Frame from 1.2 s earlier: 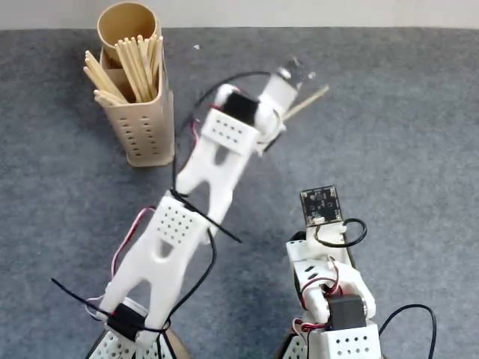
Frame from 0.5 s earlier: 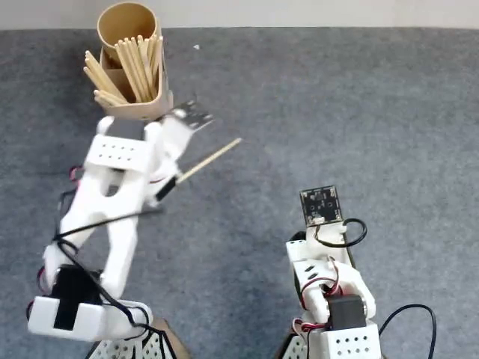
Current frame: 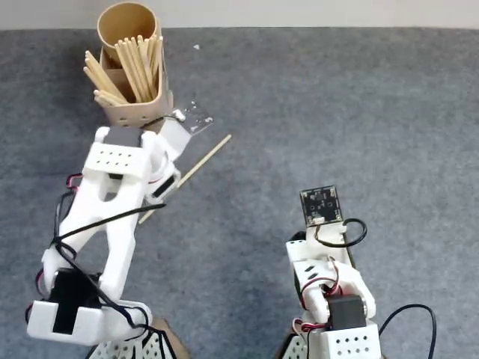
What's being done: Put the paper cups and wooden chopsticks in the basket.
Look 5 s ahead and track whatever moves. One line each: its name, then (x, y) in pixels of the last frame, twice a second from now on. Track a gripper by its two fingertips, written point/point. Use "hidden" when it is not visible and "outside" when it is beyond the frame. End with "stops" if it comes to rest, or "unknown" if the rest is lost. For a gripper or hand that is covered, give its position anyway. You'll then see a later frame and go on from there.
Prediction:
wooden chopstick: (185, 179) (193, 173) (201, 166) (170, 129) (138, 91) (133, 85) stops
left gripper: (175, 192)/(170, 187) (182, 185)/(177, 180) (189, 179)/(184, 174) (159, 130)/(152, 127) (129, 82)/(121, 80) (124, 78)/(113, 76) (125, 84)/(110, 82) (132, 132)/(119, 131) (140, 191)/(129, 189) (143, 238)/(134, 237) (129, 241)/(121, 242)
right gripper: (311, 235)/(319, 233) (311, 235)/(319, 233) (311, 235)/(319, 233) (311, 235)/(319, 233) (311, 235)/(319, 233) (311, 235)/(319, 233) (311, 235)/(320, 233) (326, 238)/(334, 237) (345, 241)/(353, 242) (359, 244)/(368, 247) (360, 246)/(368, 248)

